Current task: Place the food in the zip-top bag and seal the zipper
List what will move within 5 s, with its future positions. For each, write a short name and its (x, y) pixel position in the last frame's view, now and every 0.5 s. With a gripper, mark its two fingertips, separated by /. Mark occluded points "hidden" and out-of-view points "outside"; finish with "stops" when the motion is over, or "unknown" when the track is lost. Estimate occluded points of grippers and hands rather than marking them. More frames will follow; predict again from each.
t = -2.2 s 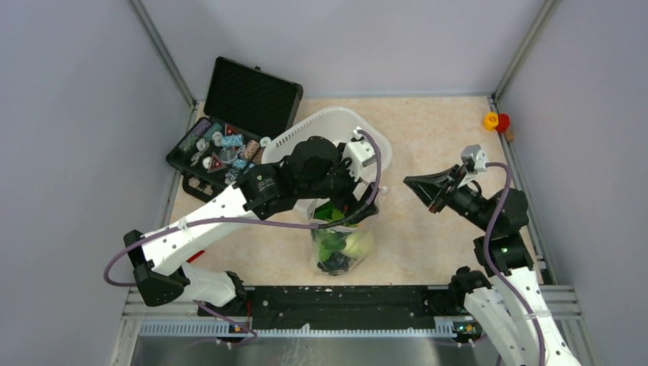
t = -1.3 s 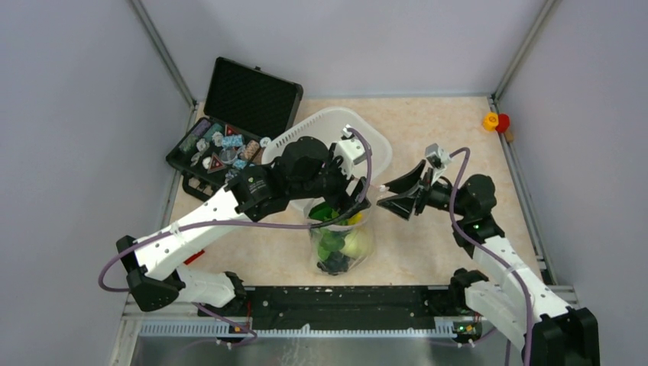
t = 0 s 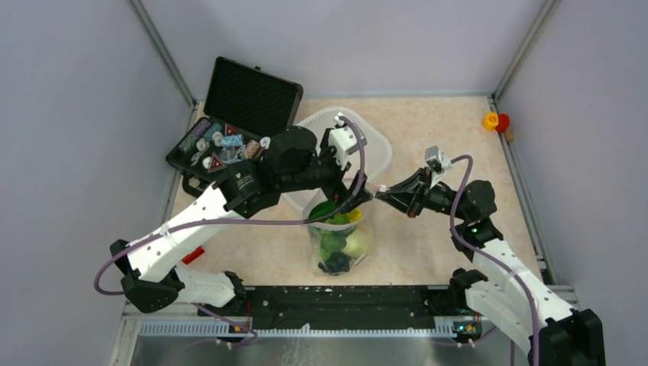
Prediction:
robot's left gripper: (353, 167)/(373, 196) (358, 170)/(374, 202) (377, 176)/(392, 207) (366, 181)/(380, 207) (369, 191)/(372, 196) (371, 197)/(371, 197) (371, 199)/(371, 199) (384, 185)/(390, 200) (392, 191)/(394, 205) stops

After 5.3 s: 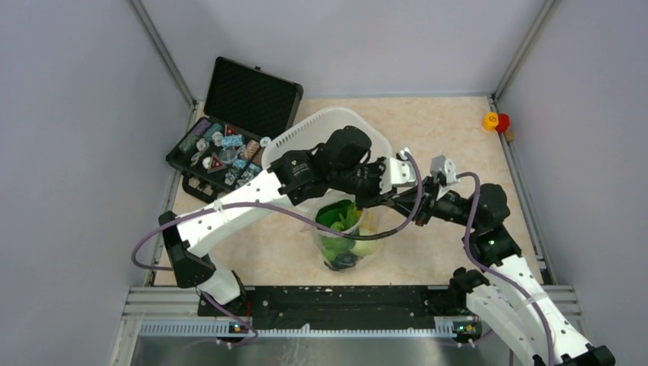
robot's left gripper: (393, 197)/(394, 203) (393, 198)/(393, 200) (393, 198)/(393, 200) (391, 198)/(391, 198) (390, 198)/(390, 198) (387, 198)/(387, 198) (385, 198)/(385, 198) (385, 198)/(385, 198) (385, 199)/(385, 199) (383, 198)/(383, 198) (379, 198)/(379, 198)

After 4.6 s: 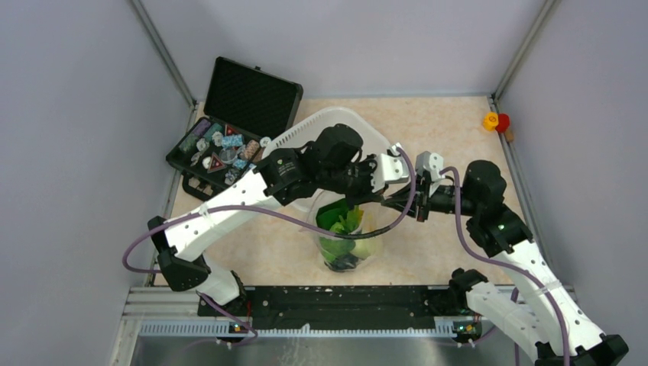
robot's left gripper: (383, 198)/(383, 198) (377, 199)/(377, 199) (367, 201)/(367, 201) (363, 205)/(363, 205) (373, 203)/(373, 203) (374, 202)/(374, 202) (368, 199)/(368, 199) (364, 199)/(364, 199) (371, 179)/(379, 214) (344, 190)/(352, 227) (356, 208)/(360, 242)
robot's right gripper: (381, 201)/(381, 201) (382, 201)/(382, 201) (383, 201)/(383, 201) (378, 215)/(381, 192) (376, 214)/(378, 193) (373, 202)/(373, 202) (377, 199)/(377, 199) (377, 197)/(377, 197) (377, 199)/(377, 199) (382, 195)/(382, 195) (382, 194)/(382, 194)

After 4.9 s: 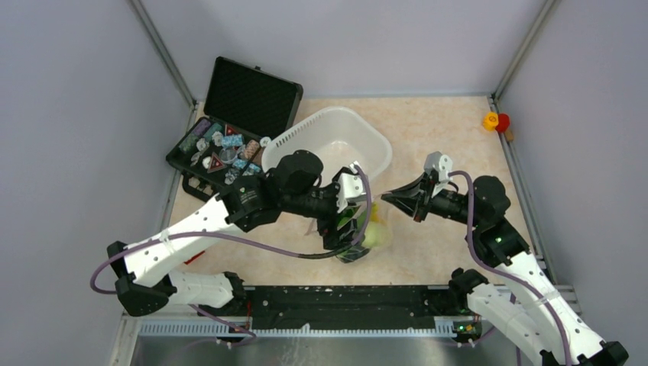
robot's left gripper: (357, 208)/(361, 243) (347, 203)/(350, 242) (354, 216)/(357, 249) (358, 220)/(359, 254) (365, 225)/(367, 257) (374, 225)/(377, 255) (366, 215)/(372, 247) (358, 190)/(367, 227) (376, 191)/(380, 205) (373, 198)/(373, 198) (359, 201)/(359, 201)

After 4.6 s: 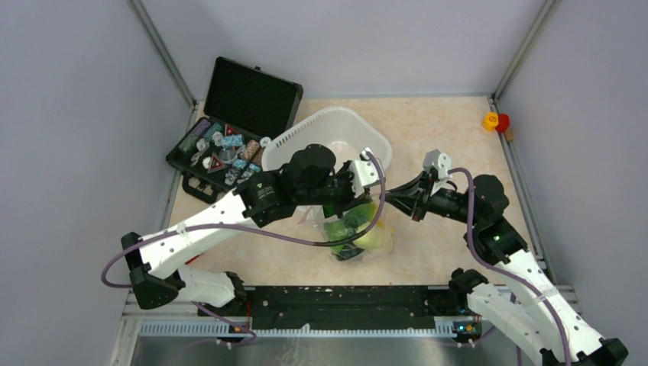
clear zip-top bag with vegetables: (353, 226) (354, 227) (355, 227) (354, 227) (354, 226) (355, 224) (356, 224) (358, 223) (360, 220) (363, 218) (367, 216)
robot's left gripper: (370, 197)/(370, 198) (355, 201)/(355, 201) (348, 201)/(348, 201) (354, 199)/(354, 199) (359, 200)/(359, 200) (361, 198)/(361, 198) (359, 196)/(359, 197) (341, 197)/(341, 197) (323, 195)/(324, 196) (299, 182)/(317, 205) (273, 159)/(304, 176)
robot's right gripper: (381, 193)/(381, 193) (382, 196)/(382, 196) (385, 194)/(385, 194) (377, 199)/(385, 175) (374, 197)/(378, 180) (371, 190)/(371, 189) (374, 190)/(374, 190) (377, 187)/(377, 187) (383, 181)/(383, 181) (386, 175)/(386, 175) (396, 157)/(396, 157)

